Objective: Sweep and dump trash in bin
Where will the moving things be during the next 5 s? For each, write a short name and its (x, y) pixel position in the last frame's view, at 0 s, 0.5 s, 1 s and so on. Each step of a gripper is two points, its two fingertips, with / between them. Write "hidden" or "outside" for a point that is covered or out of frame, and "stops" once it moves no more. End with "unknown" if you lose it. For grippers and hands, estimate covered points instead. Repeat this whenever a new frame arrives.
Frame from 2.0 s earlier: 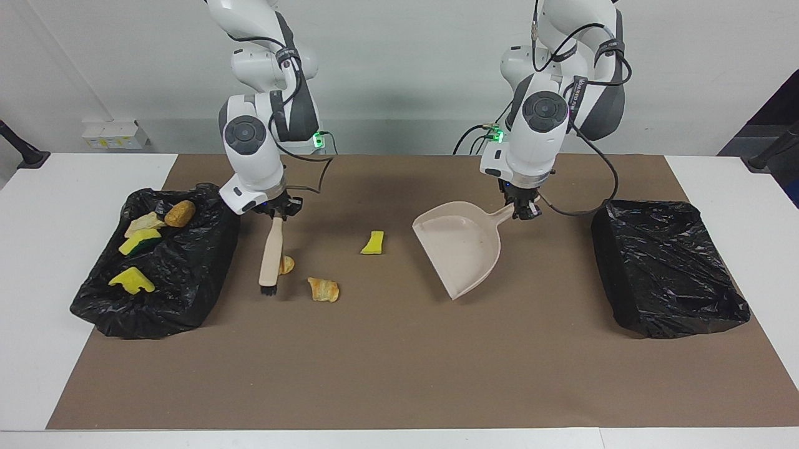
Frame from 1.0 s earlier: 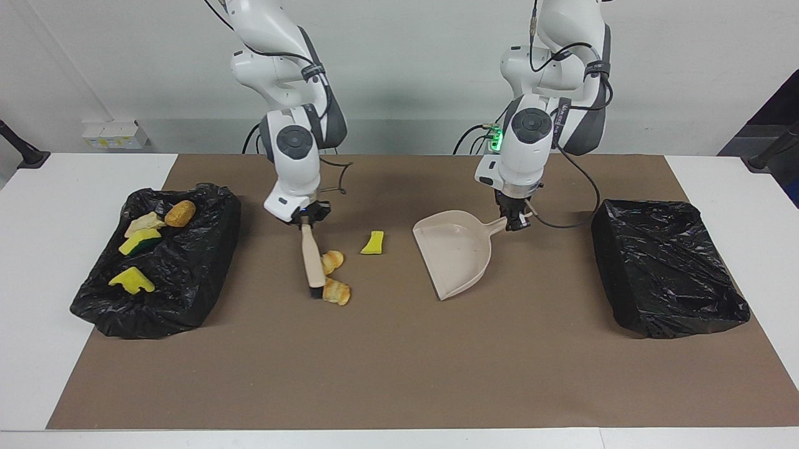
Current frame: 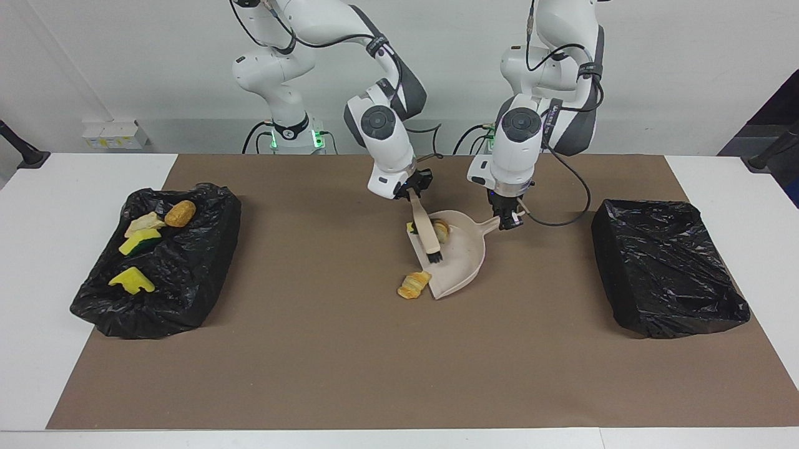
beige hand brush: (424, 226) (402, 241) (390, 261) (431, 251) (428, 256) (395, 247) (402, 226) (428, 207) (432, 197) (430, 192) (428, 188)
beige dustpan: (449, 251) (450, 252) (452, 254) (451, 256) (451, 256) (453, 260) (490, 263) (553, 260) (620, 246) (673, 232) (702, 219)
yellow sponge piece: (417, 227) (419, 230) (418, 243) (431, 237) (432, 240) (432, 247) (467, 254) (524, 257) (590, 245) (641, 230) (665, 222)
croissant piece: (438, 231) (438, 237) (436, 241) (444, 237) (448, 238) (447, 242) (479, 246) (532, 244) (594, 231) (646, 217) (671, 209)
croissant piece: (413, 284) (413, 284) (424, 276) (451, 254) (455, 255) (458, 260) (495, 263) (556, 260) (621, 247) (673, 232) (700, 223)
robot's left gripper: (497, 220)/(503, 229) (497, 220)/(503, 229) (493, 218)/(500, 226) (491, 218)/(498, 226) (491, 218)/(498, 225) (489, 219)/(497, 226) (505, 225)/(515, 230) (566, 202)/(578, 206) (618, 191)/(631, 195) (691, 170)/(705, 174) (725, 156)/(741, 160)
robot's right gripper: (409, 200)/(417, 197) (382, 210)/(391, 207) (361, 247)/(370, 244) (405, 229)/(412, 225) (405, 227)/(413, 223) (375, 218)/(384, 215) (384, 194)/(394, 193) (419, 178)/(427, 178) (426, 174)/(434, 174) (417, 170)/(443, 169) (386, 176)/(420, 174)

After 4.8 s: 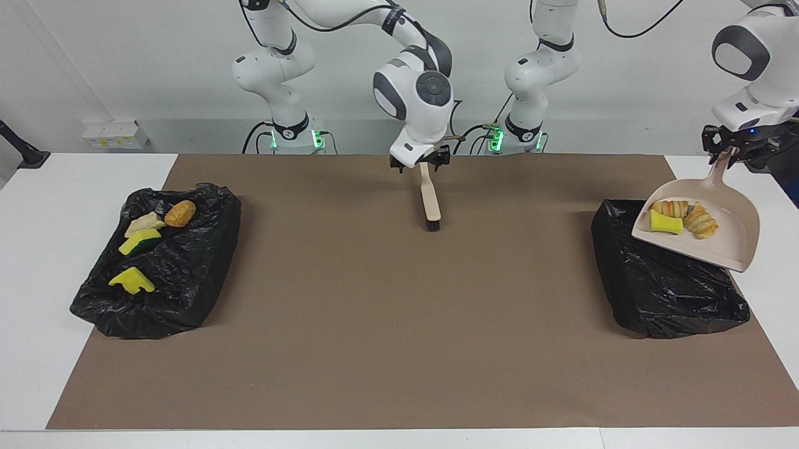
beige dustpan: (700, 220) (706, 218) (711, 221) (730, 207) (713, 213) (660, 239) (601, 259) (551, 290) (465, 317) (433, 313) (415, 306)
yellow sponge piece: (665, 222) (663, 223) (647, 238) (651, 237) (643, 236) hidden (640, 237) stops
croissant piece: (670, 208) (673, 211) (665, 229) (667, 233) (654, 234) hidden (653, 234) stops
croissant piece: (700, 222) (698, 226) (671, 257) (674, 261) (674, 261) hidden (674, 261) stops
robot's left gripper: (715, 161)/(730, 164) (735, 157)/(751, 161) (748, 158)/(763, 162) (769, 138)/(785, 143) (750, 142)/(767, 146) (674, 170)/(690, 173) (592, 195)/(607, 196) (528, 227)/(541, 227) (449, 260)/(461, 260) (427, 254)/(439, 256) (417, 252)/(429, 254)
robot's right gripper: (402, 172)/(433, 170) (339, 184)/(377, 181) (259, 196)/(301, 191) (203, 180)/(247, 178) (187, 164)/(232, 164) stops

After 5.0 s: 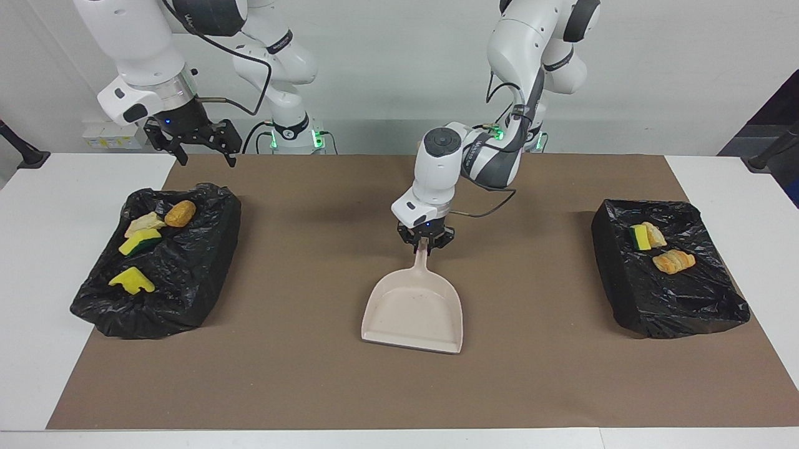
robot's left gripper: (416, 252)/(427, 254) (414, 251)/(441, 254) (483, 235)/(520, 231) (547, 214)/(585, 210) (585, 196)/(624, 195) (608, 181)/(649, 181) (622, 149)/(666, 148) (627, 146)/(670, 145) (624, 146)/(668, 145) (620, 146)/(664, 145) (616, 146)/(660, 146)

